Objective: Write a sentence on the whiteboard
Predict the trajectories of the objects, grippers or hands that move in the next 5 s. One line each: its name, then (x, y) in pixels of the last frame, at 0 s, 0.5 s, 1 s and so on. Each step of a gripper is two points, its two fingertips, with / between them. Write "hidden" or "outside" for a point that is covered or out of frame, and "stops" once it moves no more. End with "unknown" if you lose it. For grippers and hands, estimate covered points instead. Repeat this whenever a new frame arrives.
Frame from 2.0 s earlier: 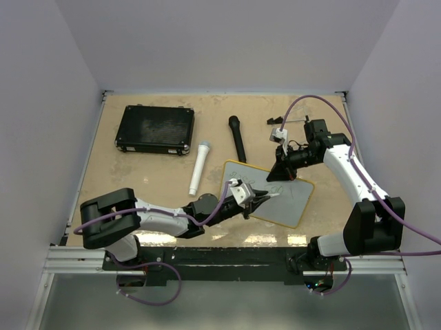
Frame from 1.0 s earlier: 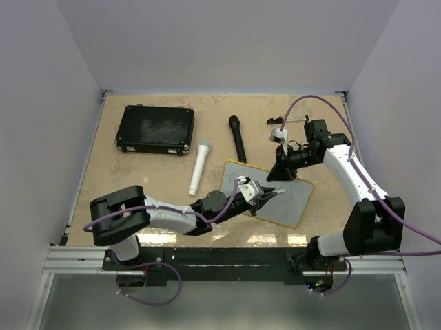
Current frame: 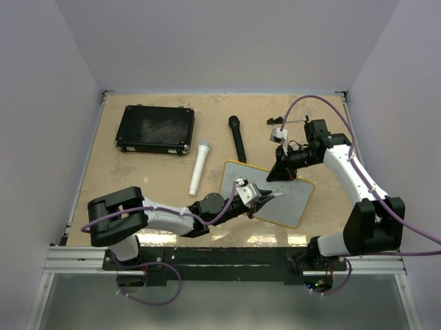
white marker pen: (271, 196) (272, 197) (275, 196) (278, 194) (280, 193) (279, 193) (277, 192) (273, 194) (273, 195) (276, 193) (278, 192)
robot's left gripper: (273, 193)/(274, 195) (273, 194)/(274, 196) (276, 192)/(278, 195) (279, 191)/(280, 194) (281, 191)/(282, 193) (281, 190)/(282, 192) (279, 188)/(280, 191) (274, 191)/(276, 193) (275, 192)/(276, 194) (279, 191)/(280, 193) (281, 189)/(282, 191)

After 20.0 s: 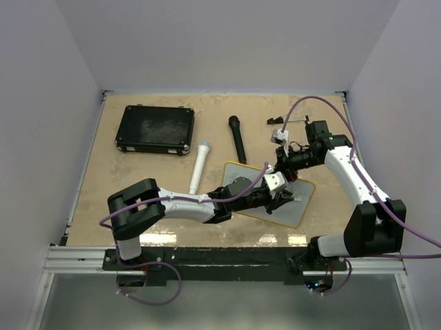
white marker pen: (290, 197) (291, 196) (297, 193) (287, 198) (258, 205) (225, 204) (211, 202) (211, 201) (214, 201) (216, 200) (219, 197)
robot's left gripper: (292, 195)/(293, 197) (293, 193)/(294, 195) (299, 189)/(300, 191) (291, 195)/(292, 198) (261, 202)/(261, 204) (221, 200)/(222, 202) (210, 200)/(212, 202) (210, 197)/(211, 199) (213, 198)/(214, 199) (217, 198)/(219, 200) (216, 192)/(218, 194)

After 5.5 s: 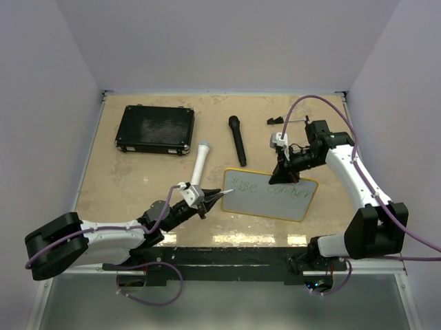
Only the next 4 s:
white marker pen: (220, 194) (229, 193) (229, 200) (227, 200) (226, 199) (224, 202) (225, 203) (222, 196) (220, 190)
robot's left gripper: (221, 190)/(223, 192) (231, 190)/(232, 193) (231, 198)/(231, 201) (230, 198)/(230, 201) (229, 197)/(229, 200) (225, 199)/(225, 202) (225, 198)/(226, 200) (222, 191)/(223, 193) (222, 188)/(223, 190)

